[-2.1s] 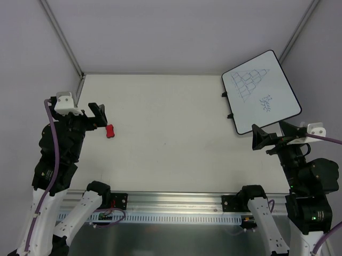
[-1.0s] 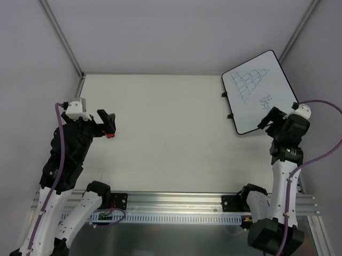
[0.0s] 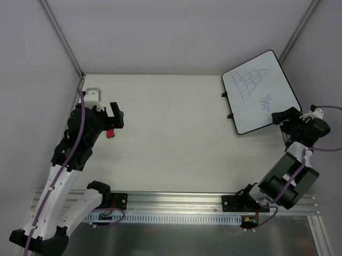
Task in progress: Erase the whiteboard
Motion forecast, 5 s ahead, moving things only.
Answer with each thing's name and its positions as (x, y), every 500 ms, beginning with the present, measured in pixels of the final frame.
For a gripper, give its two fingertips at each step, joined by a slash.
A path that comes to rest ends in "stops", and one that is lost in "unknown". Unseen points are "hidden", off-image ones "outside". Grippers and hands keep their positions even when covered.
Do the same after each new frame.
black-framed whiteboard: (259, 92) (259, 92) (259, 92) (257, 89) (258, 86) (258, 76) (229, 79) (188, 93) (186, 95) (184, 101) (184, 103)
robot's left gripper: (100, 112)/(122, 112) (101, 109)/(123, 109) (104, 108)/(125, 108) (105, 108)/(126, 108) (103, 108)/(124, 109) (103, 110)/(125, 110) (102, 115)/(123, 114) (103, 128)/(122, 122) (101, 134)/(117, 127) (104, 129)/(115, 124) (104, 130)/(114, 126)
robot's right gripper: (274, 114)/(285, 121) (275, 111)/(283, 117) (277, 109)/(282, 113) (275, 107)/(275, 107) (276, 105)/(276, 105) (281, 94)/(281, 94) (254, 90)/(254, 90) (216, 103)/(216, 103) (215, 103)/(215, 103) (213, 108)/(213, 108) (212, 110)/(213, 110)

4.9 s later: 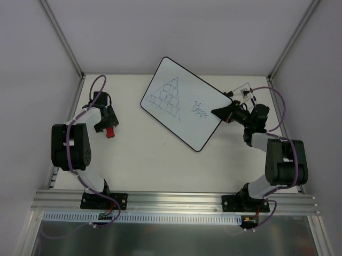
black-framed whiteboard: (184, 103) (182, 105) (176, 110) (173, 112) (174, 111) (170, 112) (169, 113) stops
red bone-shaped eraser: (110, 131) (115, 129) (129, 116) (150, 103) (167, 100) (158, 89) (161, 86) (167, 91) (145, 91) (165, 98) (155, 91)
robot's left gripper: (104, 130)/(114, 126) (110, 130)/(114, 128) (132, 112)/(137, 112) (146, 98)/(150, 99) (167, 98)/(171, 99) (155, 86)/(159, 87) (162, 85)/(166, 86) (163, 88)/(167, 89) (144, 90)/(148, 90) (164, 97)/(168, 97) (153, 89)/(157, 89)
robot's right gripper: (213, 110)/(213, 110) (212, 110)/(212, 110) (203, 116)/(203, 116) (200, 117)/(201, 117) (200, 117)/(200, 117) (196, 119)/(196, 119) (196, 120)/(196, 120) stops

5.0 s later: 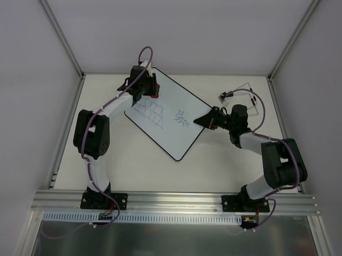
black-framed whiteboard: (167, 113) (167, 114) (167, 113) (166, 112) (166, 111) (168, 109) (168, 107) (167, 106) stops
red bone-shaped eraser: (155, 91) (158, 89) (175, 102) (186, 116) (169, 109) (175, 111) (182, 117) (166, 112) (177, 111) (188, 118) (162, 114)
robot's left gripper: (154, 89)/(158, 89) (154, 87)/(159, 87) (175, 99)/(178, 101) (187, 115)/(191, 117) (168, 106)/(172, 106) (173, 108)/(177, 109) (187, 120)/(191, 121) (165, 110)/(169, 110) (176, 109)/(180, 109) (188, 117)/(192, 118) (160, 112)/(164, 112)

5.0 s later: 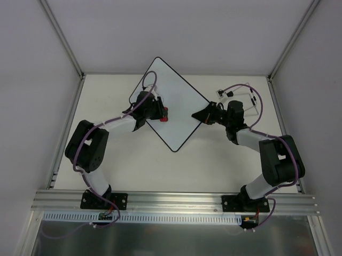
black-framed whiteboard: (169, 104) (169, 103) (174, 101) (174, 101) (174, 101) (175, 100) (175, 100) (172, 101) (172, 101) (172, 102) (169, 104)
red bone-shaped eraser: (164, 114) (148, 109) (163, 105) (165, 108) (159, 110) (165, 112) (165, 115) (154, 117) (157, 99) (165, 96) (158, 92)
robot's left gripper: (163, 113)/(167, 112) (147, 108)/(150, 106) (162, 105)/(166, 103) (163, 106)/(166, 105) (156, 109)/(159, 107) (164, 112)/(167, 110) (164, 116)/(167, 114) (152, 119)/(155, 117) (156, 96)/(159, 94) (168, 95)/(171, 94) (158, 90)/(162, 89)

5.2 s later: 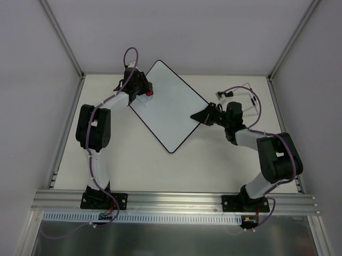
red bone-shaped eraser: (149, 89) (145, 92) (146, 95) (145, 97) (140, 94) (155, 97) (163, 105) (146, 106) (130, 102) (133, 98) (132, 99)
robot's left gripper: (148, 88)/(152, 87) (142, 91)/(146, 89) (152, 99)/(156, 97) (140, 96)/(144, 94) (137, 95)/(140, 93) (154, 93)/(158, 92) (171, 108)/(175, 107) (143, 106)/(146, 104) (127, 101)/(130, 98) (131, 99)/(133, 97) (135, 95)/(138, 92)

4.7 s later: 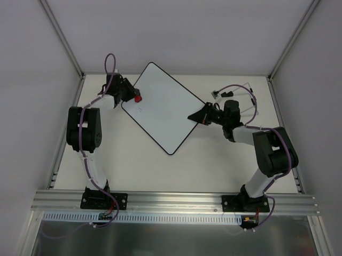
black-framed whiteboard: (162, 108) (162, 108) (163, 108) (166, 106) (166, 106) (166, 106) (156, 119) (157, 117) (171, 99) (206, 80) (249, 72)
red bone-shaped eraser: (137, 95) (128, 102) (125, 106) (144, 108) (146, 107) (137, 106) (124, 115) (118, 135) (119, 151) stops
robot's left gripper: (136, 95)/(139, 93) (128, 99)/(131, 97) (124, 106)/(126, 103) (145, 109)/(148, 106) (156, 109)/(158, 106) (134, 105)/(136, 102) (121, 111)/(125, 108) (116, 141)/(119, 138) (116, 152)/(122, 148) (107, 145)/(122, 135) (93, 133)/(111, 126)
robot's right gripper: (188, 117)/(188, 117) (188, 117)/(188, 117) (188, 117)/(188, 117) (190, 116)/(190, 116) (190, 115)/(190, 115) (190, 115)/(190, 115) (186, 124)/(186, 124) (185, 125)/(185, 125) (194, 109)/(194, 109) (224, 97)/(224, 97) (268, 93)/(268, 93)

